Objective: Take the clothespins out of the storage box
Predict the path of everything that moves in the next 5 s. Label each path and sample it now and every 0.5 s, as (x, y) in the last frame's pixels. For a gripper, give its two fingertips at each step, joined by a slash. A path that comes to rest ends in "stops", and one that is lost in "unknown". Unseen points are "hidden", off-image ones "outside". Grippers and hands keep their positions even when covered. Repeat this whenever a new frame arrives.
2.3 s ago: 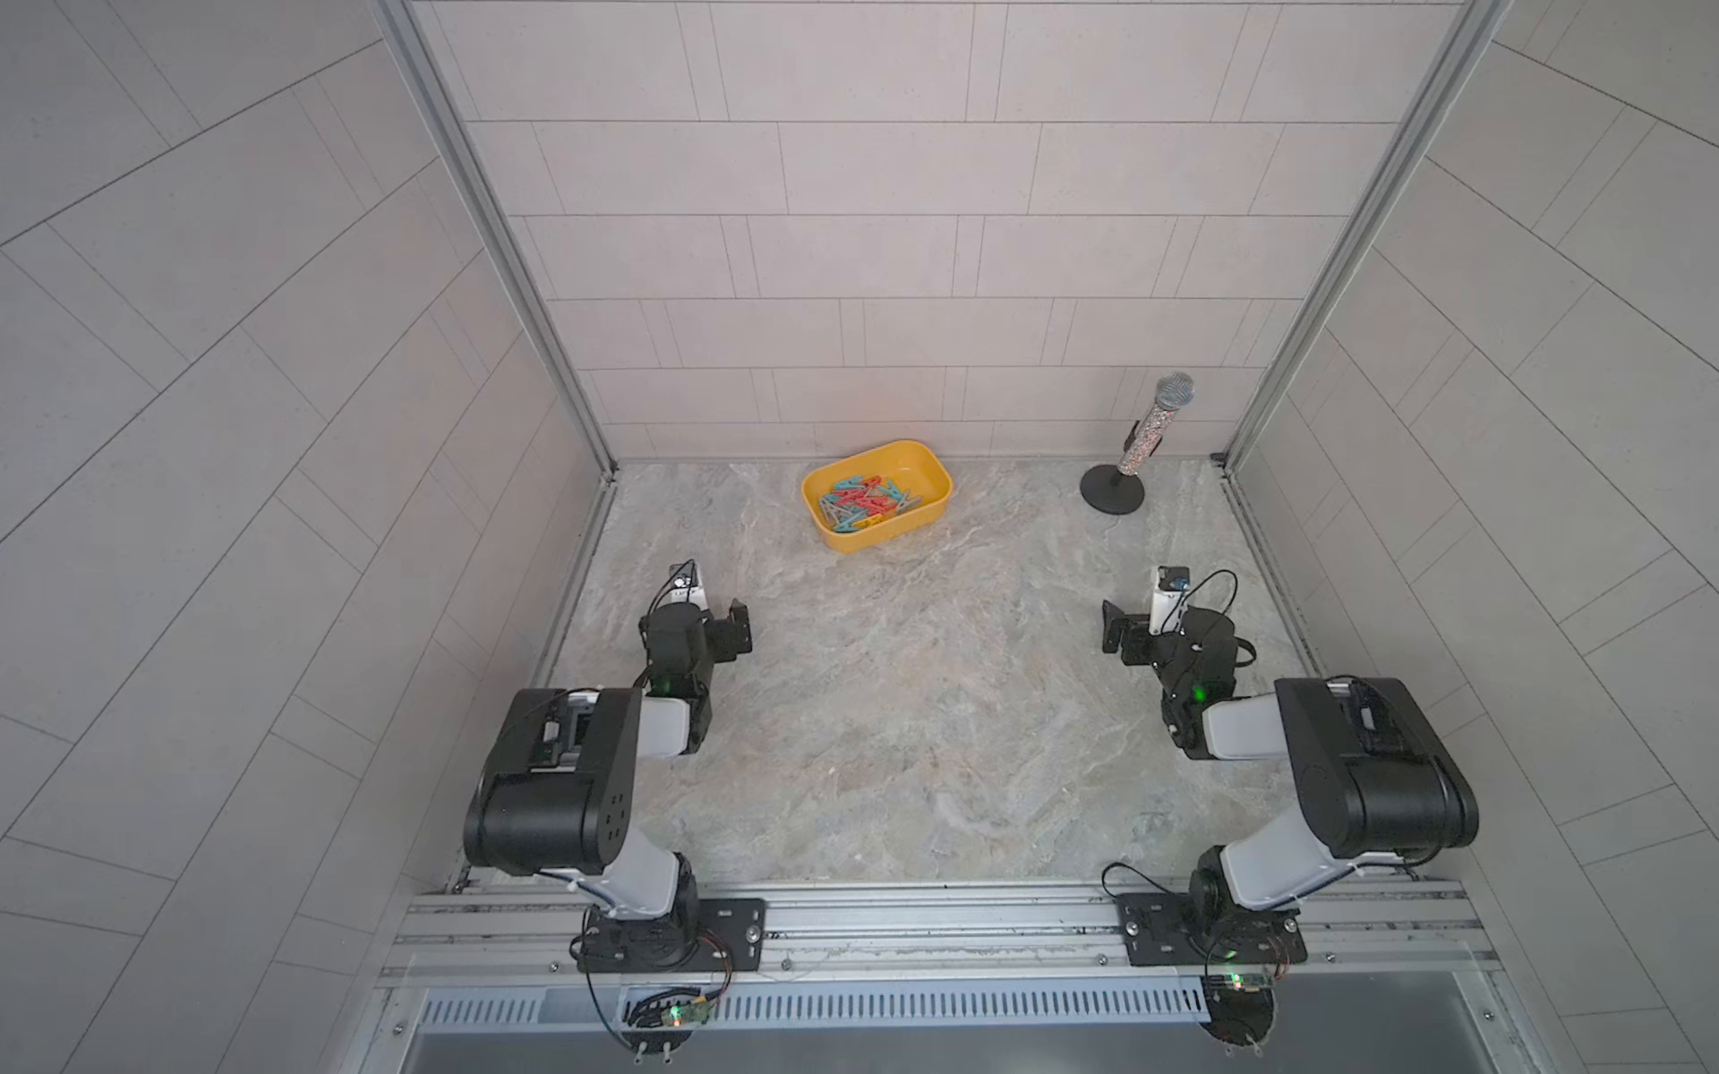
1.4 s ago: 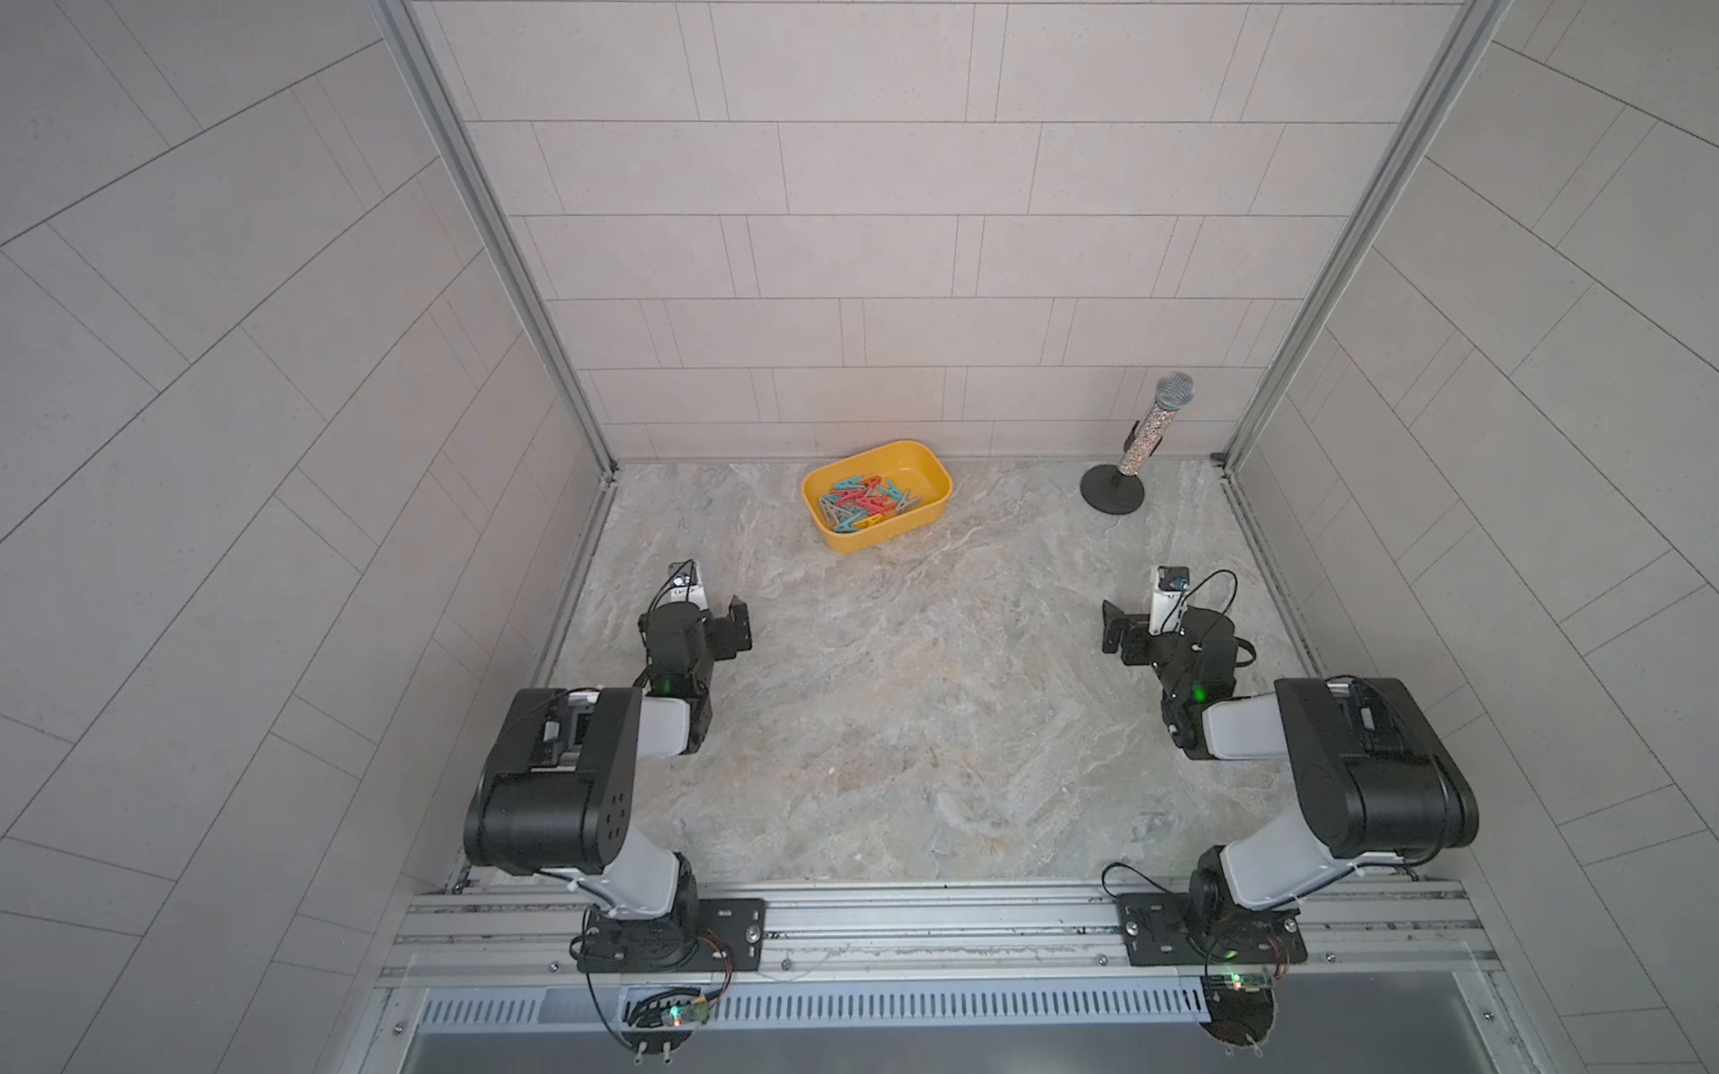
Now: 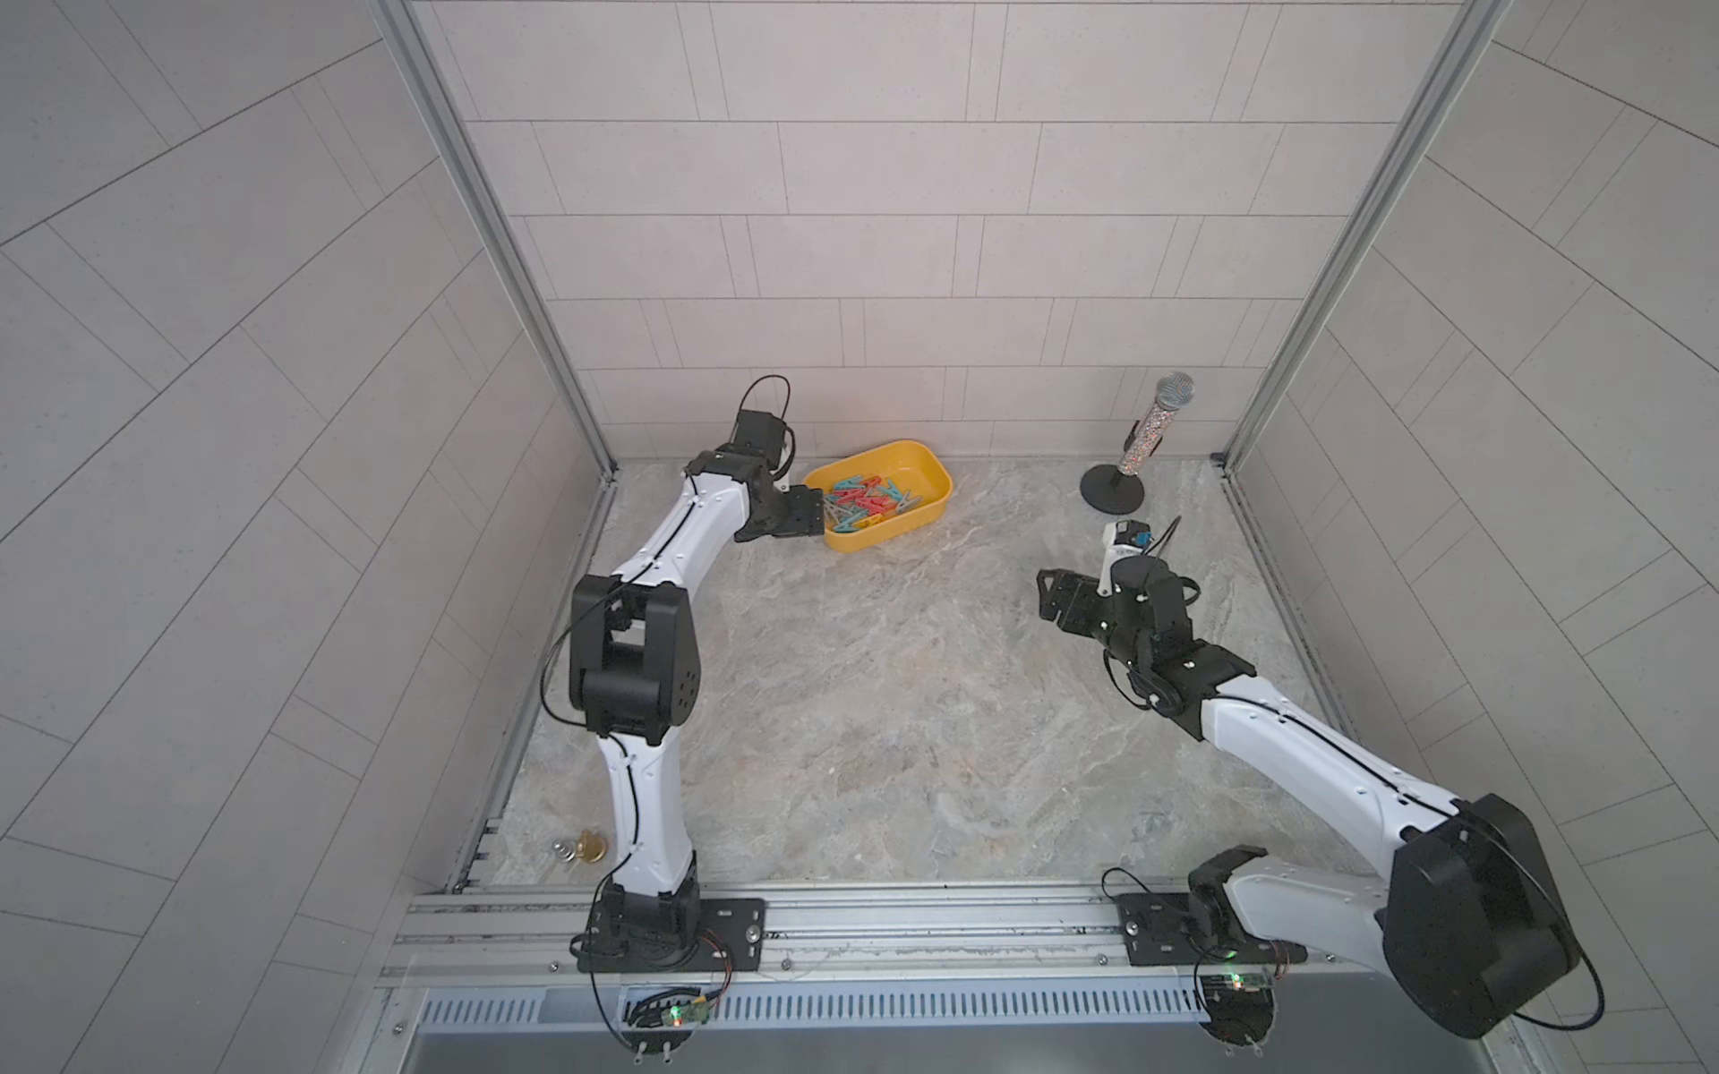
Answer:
yellow storage box: (876, 494) (876, 494) (876, 494) (876, 495) (881, 516) (882, 597) (883, 706) (882, 741) stops
red clothespin: (870, 505) (870, 505) (870, 505) (870, 506) (875, 527) (877, 607) (876, 713) (873, 746) (873, 749) (873, 749) hidden
teal clothespin: (854, 499) (854, 499) (854, 499) (854, 501) (859, 520) (865, 591) (874, 691) (876, 722) (876, 725) hidden hidden
red clothespin: (862, 491) (862, 491) (862, 491) (862, 493) (867, 513) (875, 587) (884, 689) (886, 720) (886, 722) hidden hidden
gray clothespin: (878, 502) (878, 502) (878, 502) (878, 503) (883, 526) (886, 606) (888, 712) (887, 744) (886, 746) hidden hidden
left gripper: (822, 502)/(819, 529) (829, 496)/(820, 519) (826, 504)/(815, 523) (825, 509)/(817, 521) (823, 521)/(813, 531) (817, 571)/(808, 580) (822, 647)/(812, 656) (829, 678)/(812, 691) (772, 600)/(764, 631) (760, 589)/(756, 626) (757, 592)/(755, 628)
right gripper: (1039, 583)/(1050, 575) (1041, 608)/(1049, 600) (1048, 618)/(1056, 609) (1048, 618)/(1056, 609) (1043, 614)/(1052, 606) (1033, 609)/(1044, 601) (1005, 625)/(1015, 615) (973, 663)/(984, 652) (918, 727)/(930, 716) (879, 754)/(893, 745) (872, 756)/(882, 749)

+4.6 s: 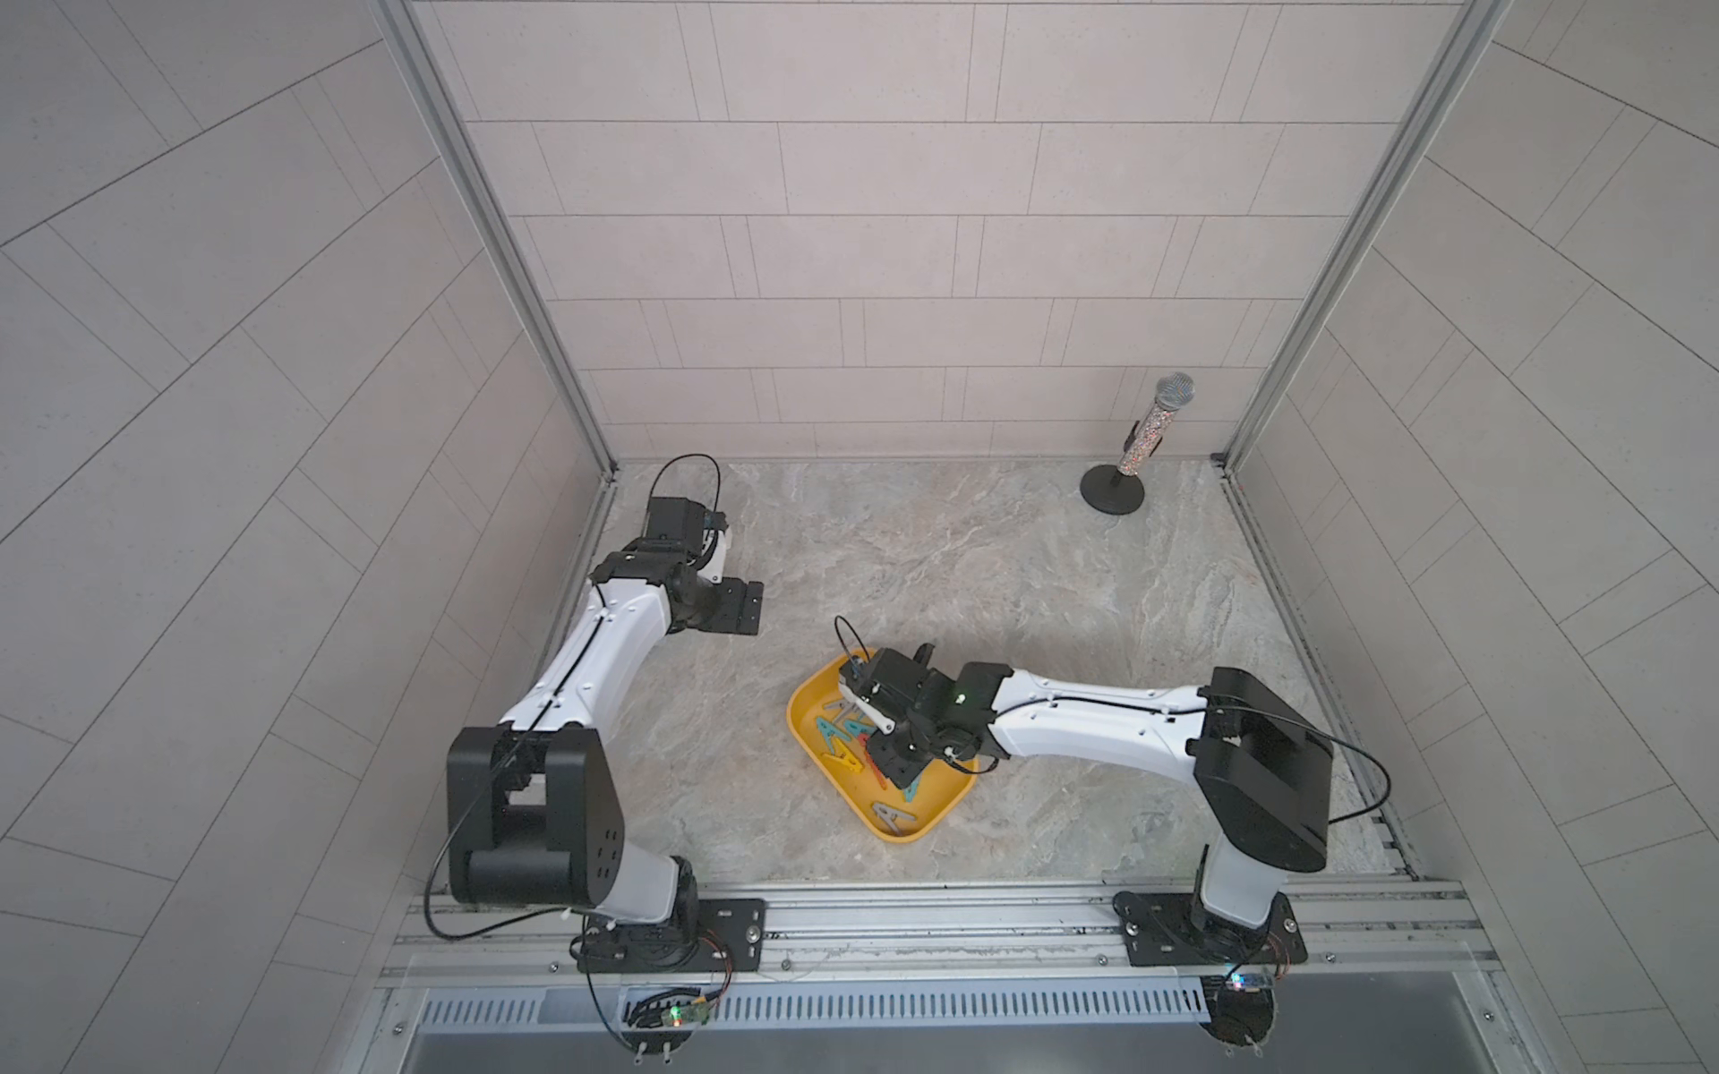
red clothespin: (873, 749) hidden hidden hidden hidden (983, 577) hidden hidden hidden hidden hidden
right gripper: (873, 757)/(886, 749) (871, 755)/(881, 749) (871, 754)/(879, 749) (894, 721)/(902, 716) (948, 638)/(956, 633) (980, 584)/(988, 579) (979, 575)/(987, 570) (978, 566)/(986, 560) (978, 565)/(988, 557) (978, 566)/(991, 556) (953, 609)/(966, 599)

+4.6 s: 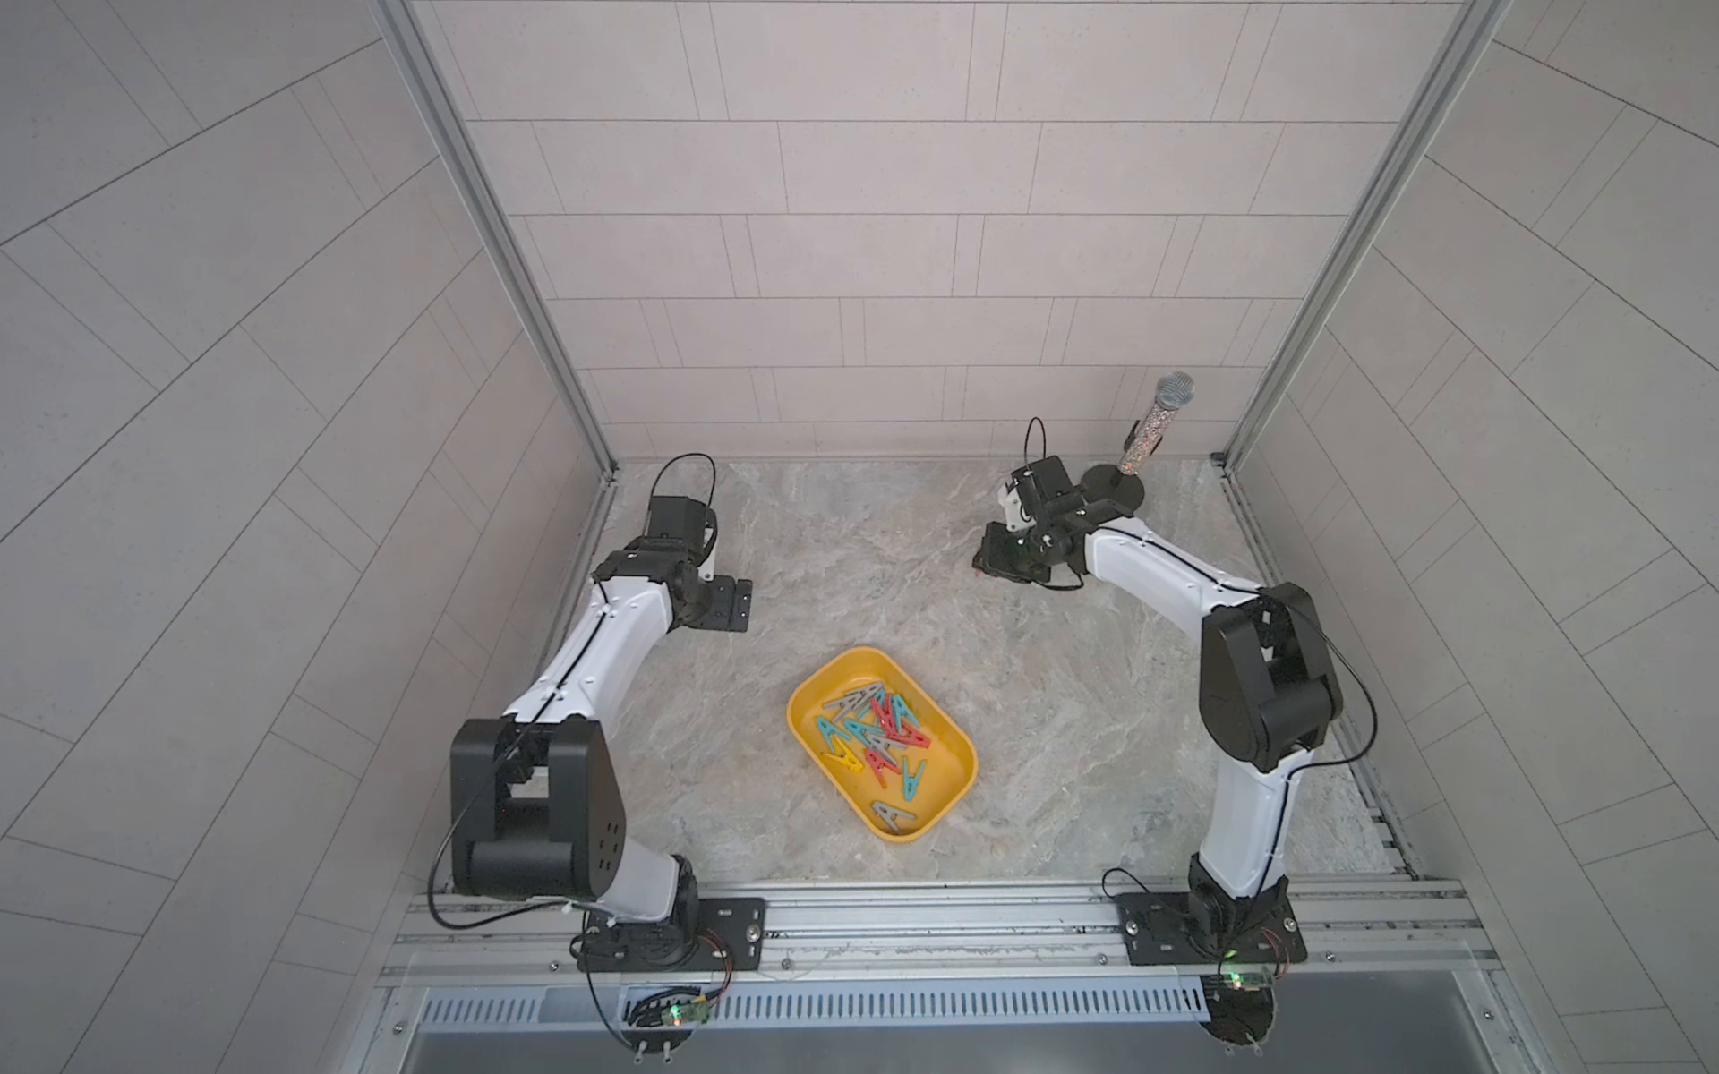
teal clothespin: (876, 725) (876, 725) (876, 725) (876, 725) (877, 721) (879, 718) (881, 714) (902, 655) hidden hidden hidden
right gripper: (978, 567)/(991, 556) (946, 620)/(960, 609) (915, 674)/(928, 663) (884, 728)/(897, 717) (885, 723)/(896, 714) (885, 719)/(895, 712) (886, 714)/(894, 709) (902, 669)/(911, 663) (946, 636)/(954, 630) (989, 602)/(997, 597) (1012, 576)/(1020, 571)

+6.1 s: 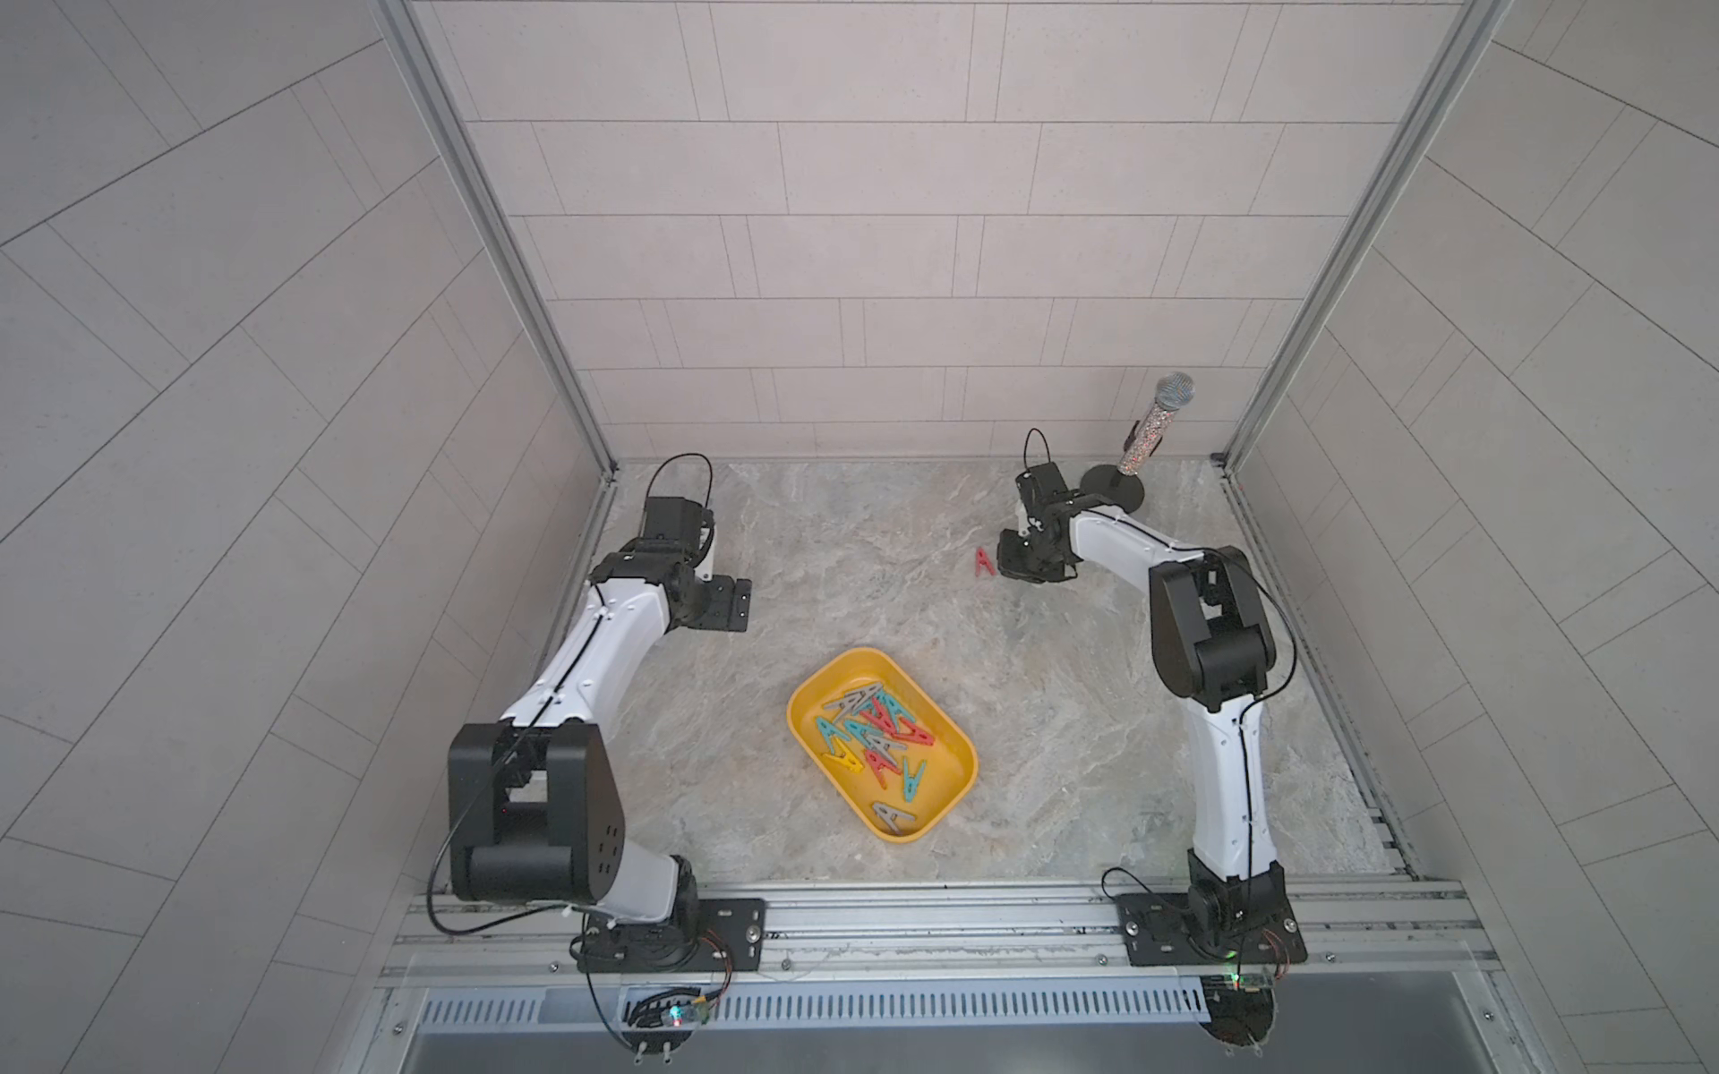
right gripper: (1005, 564)/(1015, 561) (1005, 567)/(1021, 561) (1002, 577)/(1018, 569) (940, 635)/(953, 627) (879, 709)/(893, 702) (860, 723)/(876, 717) (863, 725)/(879, 717) (868, 727)/(880, 717) (870, 723)/(878, 718) (874, 707)/(882, 701) (915, 658)/(923, 654)

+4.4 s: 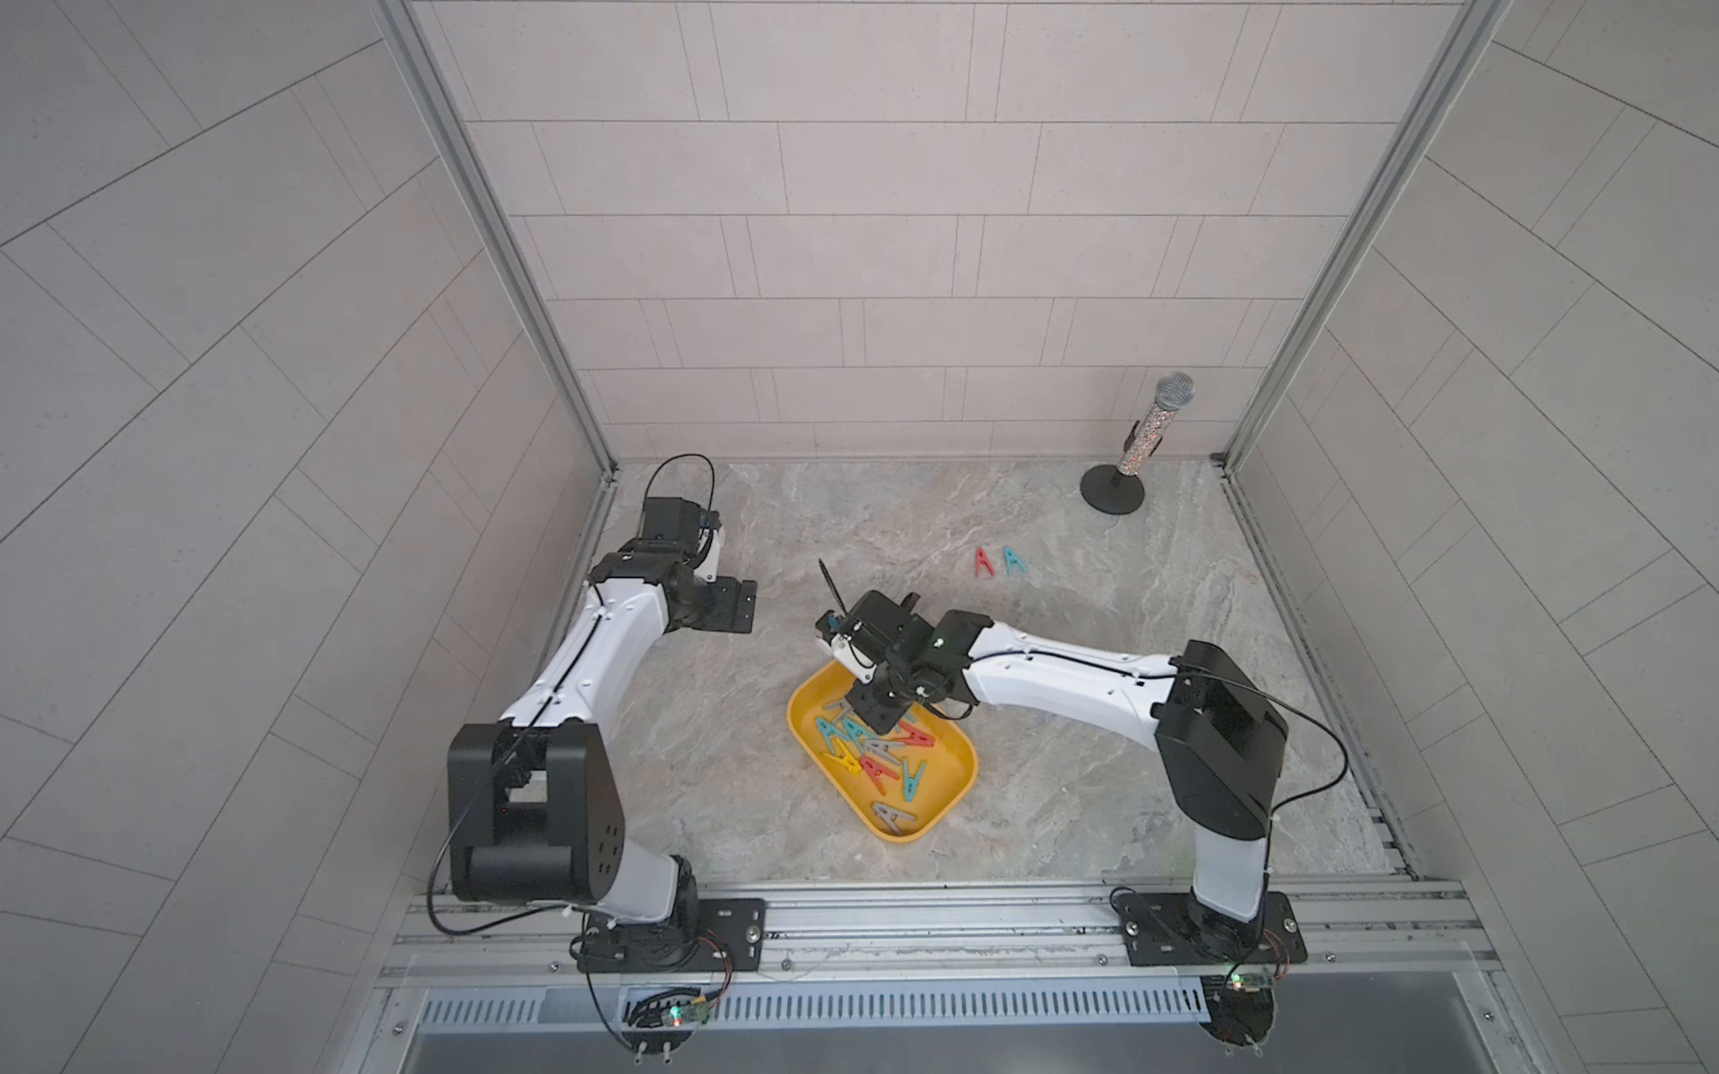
red clothespin: hidden hidden (979, 638) (1032, 616) (1045, 595) (1043, 582) (1041, 569) (1039, 561) (1039, 561) (1039, 561) hidden
right gripper: (868, 717)/(876, 712) (900, 666)/(908, 661) (973, 630)/(981, 627) (1027, 608)/(1038, 608) (1039, 585)/(1050, 585) (1037, 572)/(1048, 572) (1035, 560)/(1046, 560) (1033, 551)/(1045, 551) (1030, 547)/(1047, 547) (1018, 547)/(1037, 545) (973, 591)/(990, 584)

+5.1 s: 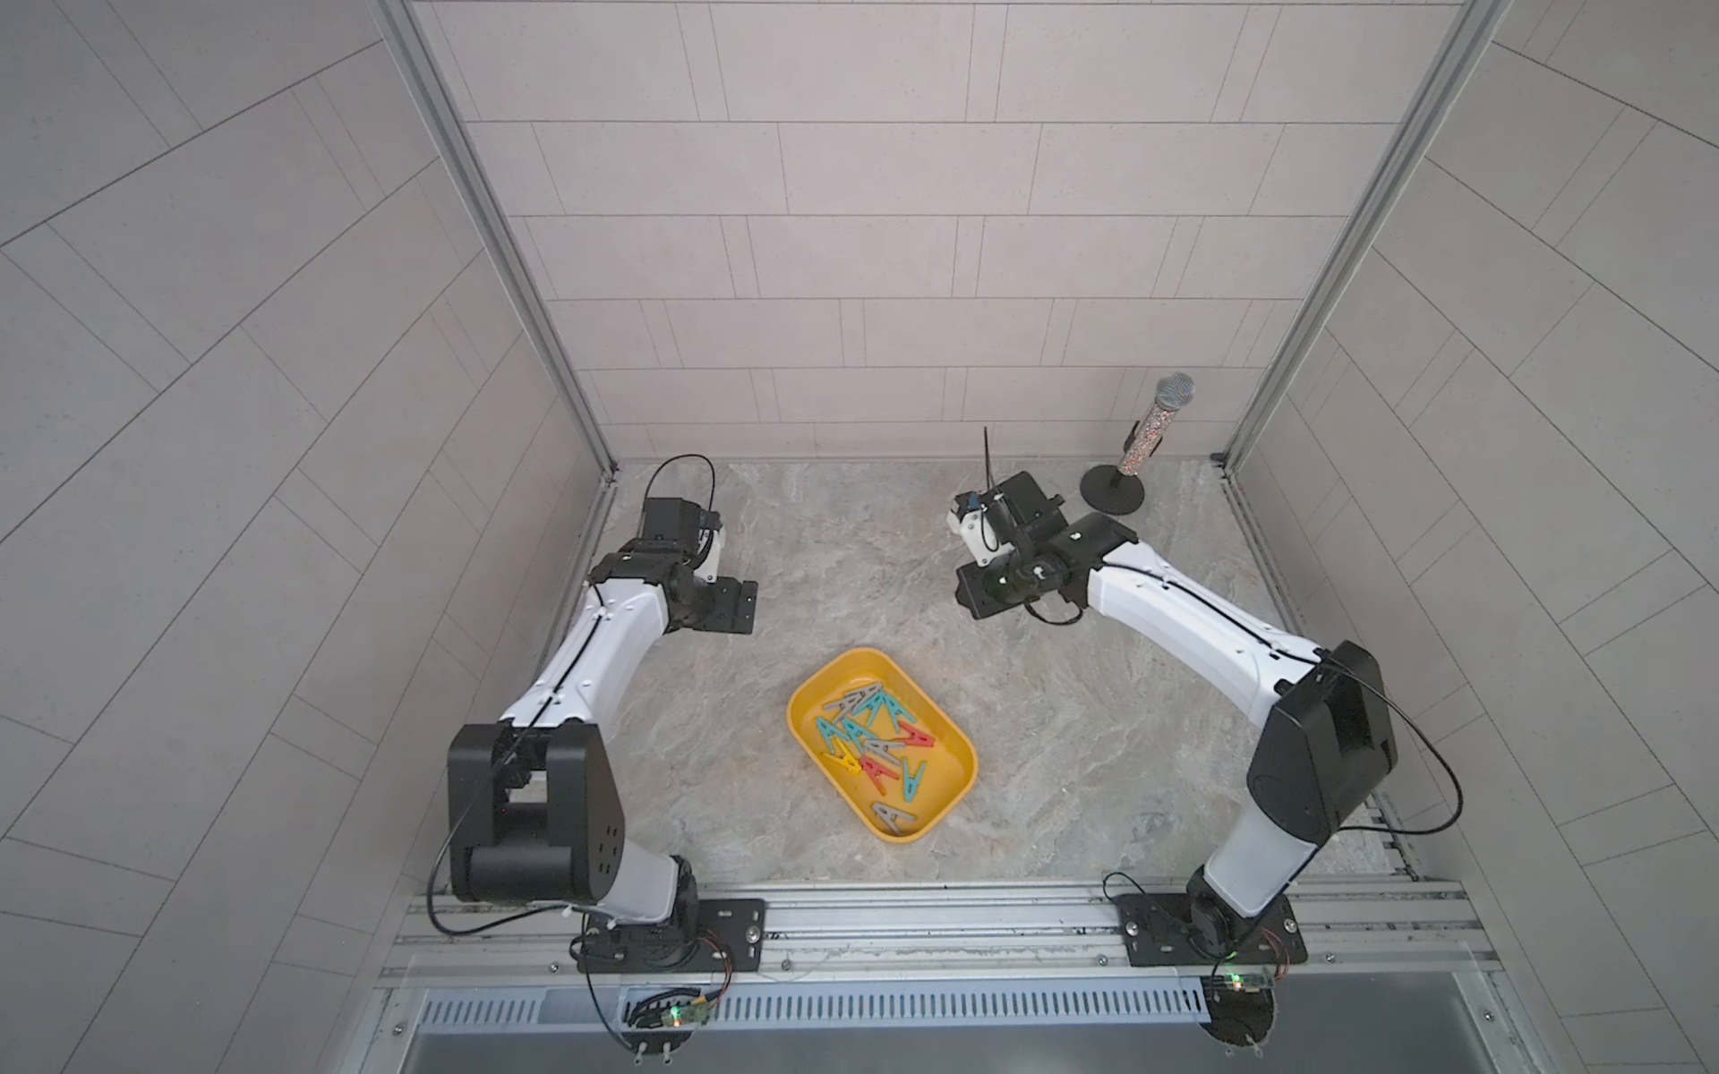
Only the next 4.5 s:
right gripper: (962, 604)/(978, 596) (897, 722)/(913, 714) (878, 752)/(892, 744) (877, 754)/(891, 745) (878, 754)/(888, 747) (880, 752)/(888, 746) (886, 738)/(894, 733) (924, 674)/(932, 669) (1010, 632)/(1018, 627) (1064, 598)/(1072, 593)

